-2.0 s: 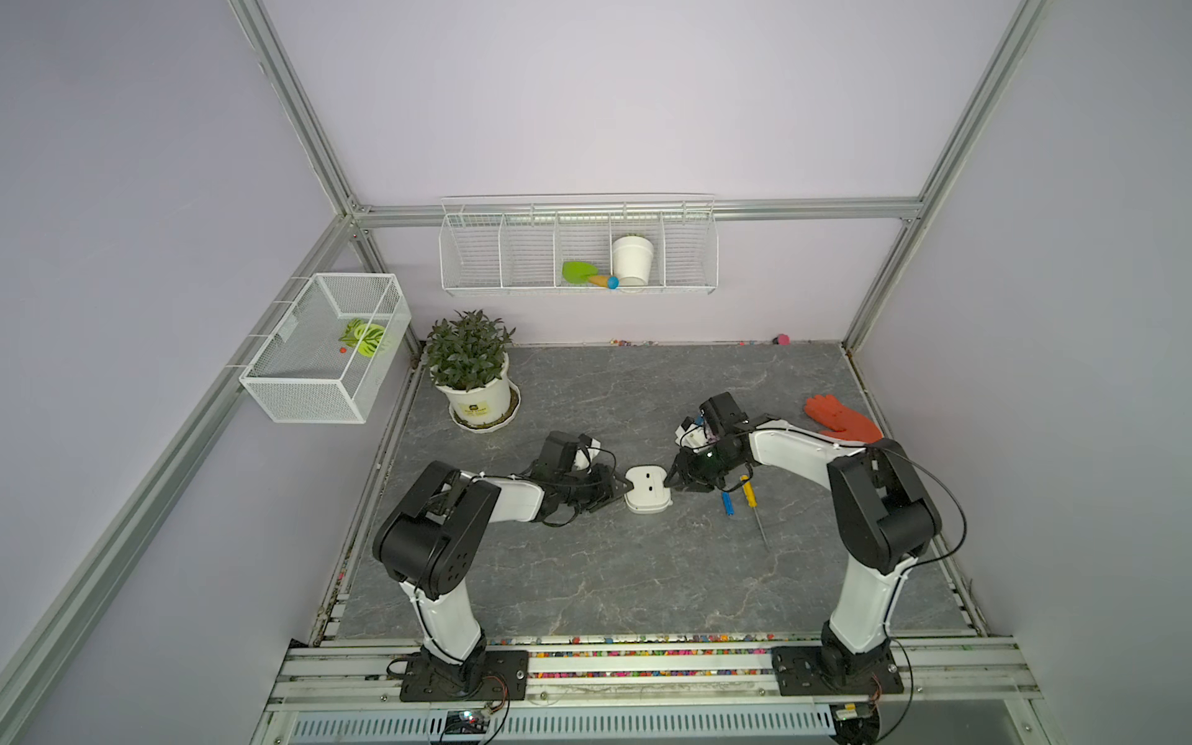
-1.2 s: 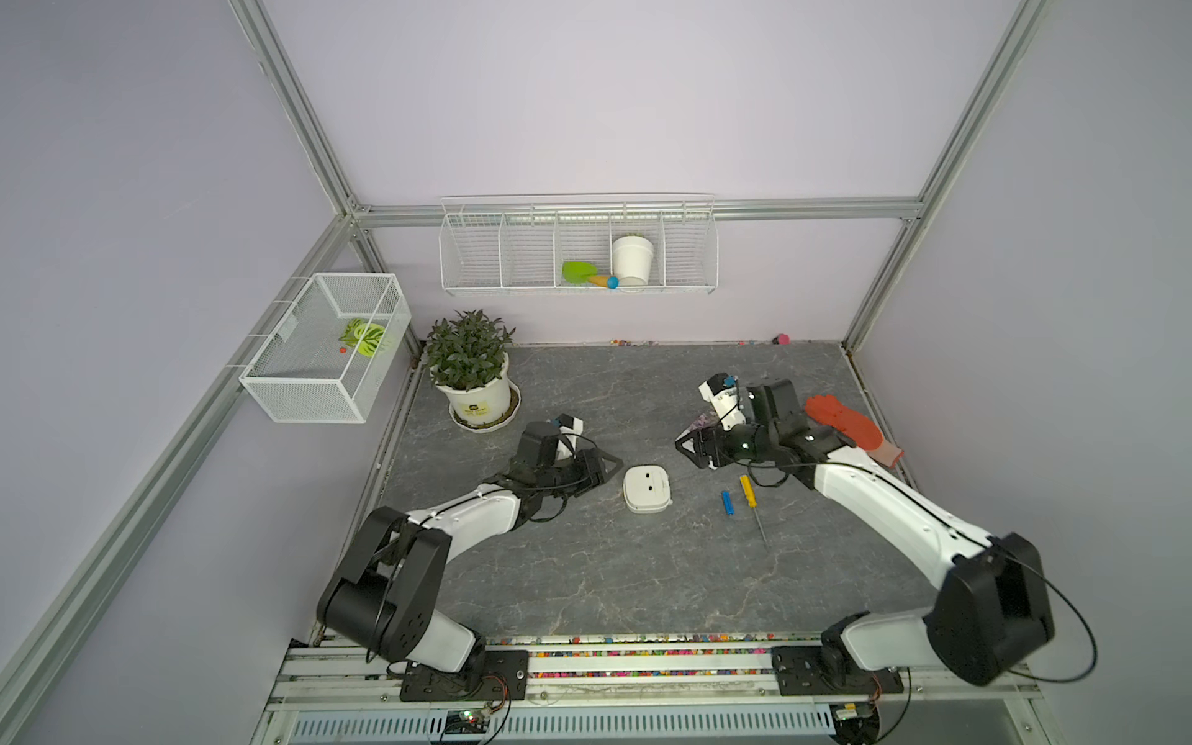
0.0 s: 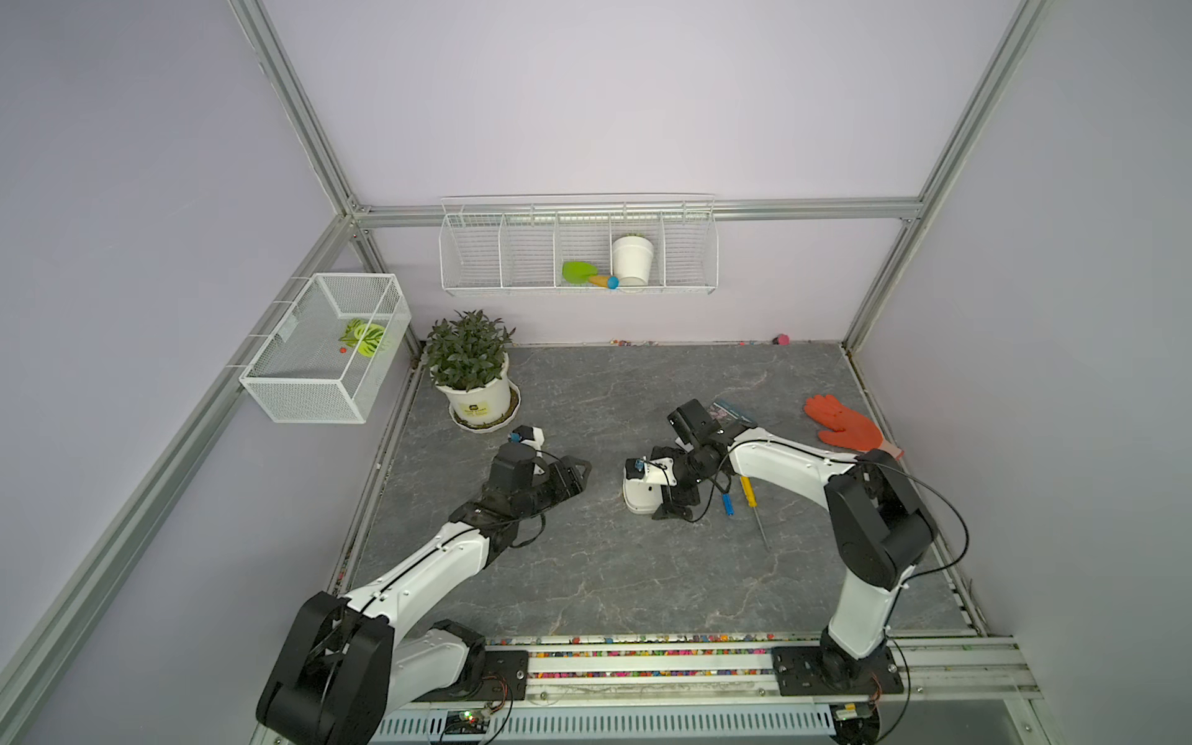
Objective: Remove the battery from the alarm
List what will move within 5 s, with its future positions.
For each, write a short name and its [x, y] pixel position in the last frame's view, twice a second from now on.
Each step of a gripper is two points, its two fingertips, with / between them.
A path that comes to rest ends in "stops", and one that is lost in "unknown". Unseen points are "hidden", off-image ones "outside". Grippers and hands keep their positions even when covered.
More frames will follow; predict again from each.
white square alarm clock: [644, 490] [644, 488] [643, 486] [641, 486] [636, 486] [636, 489] [639, 488] [639, 466] [640, 458] [627, 450] [630, 474]
robot's left gripper: [563, 478]/[589, 465] [562, 481]/[588, 468] [562, 483]/[588, 470] [566, 488]/[592, 475] [569, 488]/[595, 474] [569, 488]/[596, 474] [586, 475]/[612, 461] [622, 478]/[638, 469] [626, 471]/[636, 465] [602, 449]/[620, 449] [618, 477]/[635, 489]
robot's right gripper: [655, 517]/[649, 474] [656, 512]/[650, 469] [655, 506]/[647, 464] [653, 505]/[645, 466] [651, 505]/[641, 465] [649, 505]/[640, 468] [652, 503]/[646, 462] [647, 489]/[645, 445] [650, 487]/[650, 439] [688, 475]/[709, 428] [758, 431]/[810, 411]

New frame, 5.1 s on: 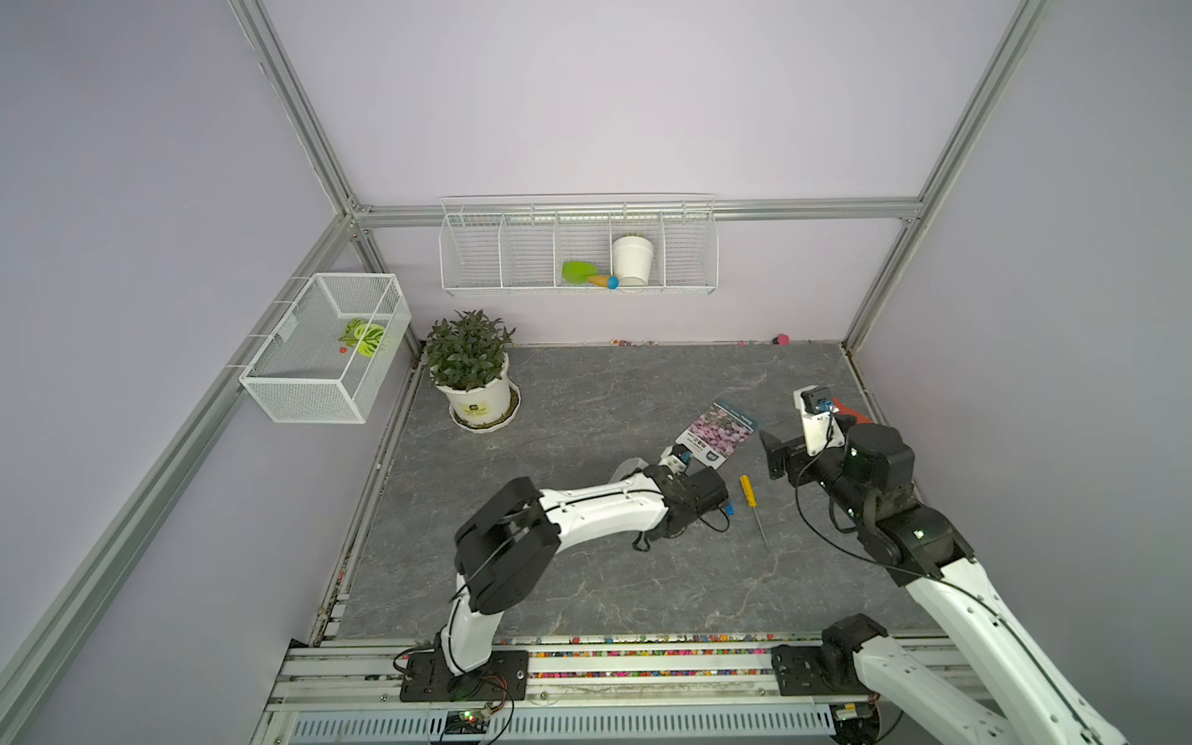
robot's left gripper: [624, 480]/[639, 493] [623, 485]/[643, 506] [637, 486]/[673, 513] [534, 438]/[584, 437] [442, 468]/[493, 445] [410, 486]/[459, 456] [434, 474]/[483, 458] [443, 449]/[490, 438] stops
robot's right gripper: [762, 432]/[815, 415] [766, 430]/[820, 416] [779, 426]/[832, 420] [811, 456]/[864, 468] [791, 460]/[839, 469] [778, 438]/[824, 444] stops

